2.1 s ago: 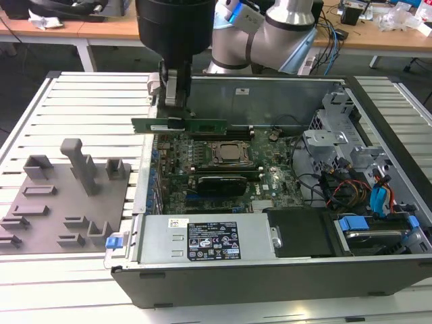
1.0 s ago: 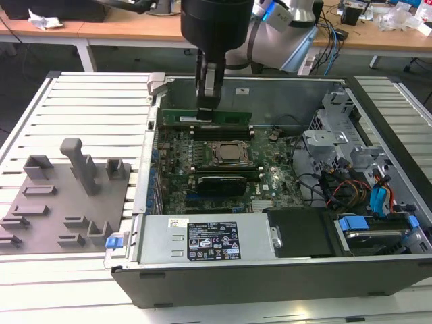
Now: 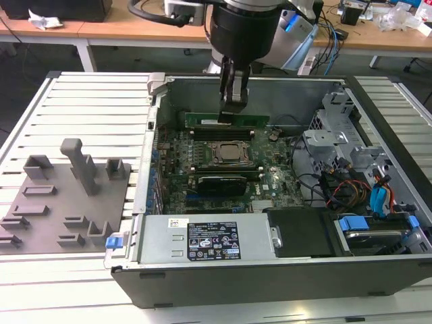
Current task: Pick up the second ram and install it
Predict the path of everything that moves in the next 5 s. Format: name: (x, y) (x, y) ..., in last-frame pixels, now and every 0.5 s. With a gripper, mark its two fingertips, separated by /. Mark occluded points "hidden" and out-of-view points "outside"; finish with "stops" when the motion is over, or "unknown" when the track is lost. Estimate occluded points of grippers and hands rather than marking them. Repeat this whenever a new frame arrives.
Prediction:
green RAM stick: (227, 121) (232, 124) (236, 127) (238, 131) (240, 134) (242, 138) (243, 138) (243, 137) (242, 138) (242, 141) (241, 142)
gripper: (216, 132)/(216, 134) (223, 134)/(223, 136) (225, 139)/(225, 140) (228, 143)/(228, 144) (232, 147)/(232, 149) (234, 149)/(234, 150) (234, 149)/(234, 150) (233, 146)/(234, 147) (233, 147)/(233, 149) (233, 150)/(233, 152) (233, 151)/(233, 153)

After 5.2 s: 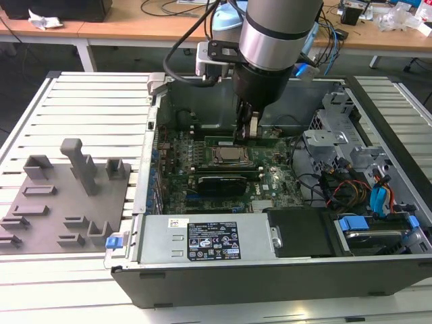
green RAM stick: (241, 143) (241, 144) (240, 146) (240, 147) (240, 149) (239, 149) (239, 149) (238, 150) (235, 155) (233, 159) (230, 164)
gripper: (233, 152)/(233, 153) (232, 153)/(233, 154) (232, 154)/(232, 156) (232, 157)/(232, 158) (232, 158)/(232, 160) (232, 160)/(232, 161) (231, 160)/(231, 162) (230, 158)/(230, 159) (226, 163)/(226, 164) (224, 169)/(224, 171) (223, 172)/(223, 174)

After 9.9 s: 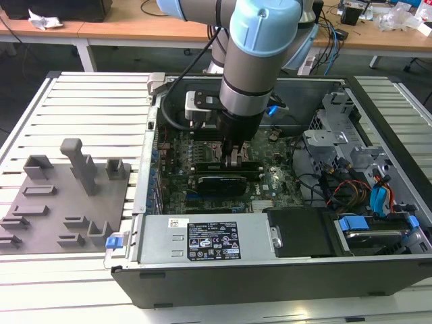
gripper: (221, 174)/(221, 176) (221, 175)/(221, 176) (221, 174)/(221, 175) (221, 175)/(221, 176) (221, 175)/(221, 176) (221, 174)/(221, 178) (221, 163)/(221, 164) (221, 162)/(221, 162) (221, 162)/(221, 162) (228, 162)/(228, 162) (228, 162)/(228, 162)

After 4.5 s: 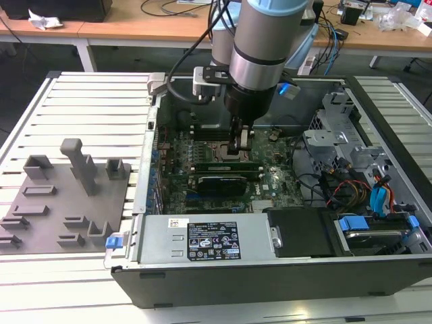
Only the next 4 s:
gripper: (228, 162)/(228, 162) (228, 162)/(228, 162) (228, 162)/(228, 162) (230, 162)/(230, 162) (238, 162)/(238, 162) (246, 163)/(246, 163) (250, 167)/(250, 168) (249, 172)/(249, 173) (242, 171)/(242, 171)

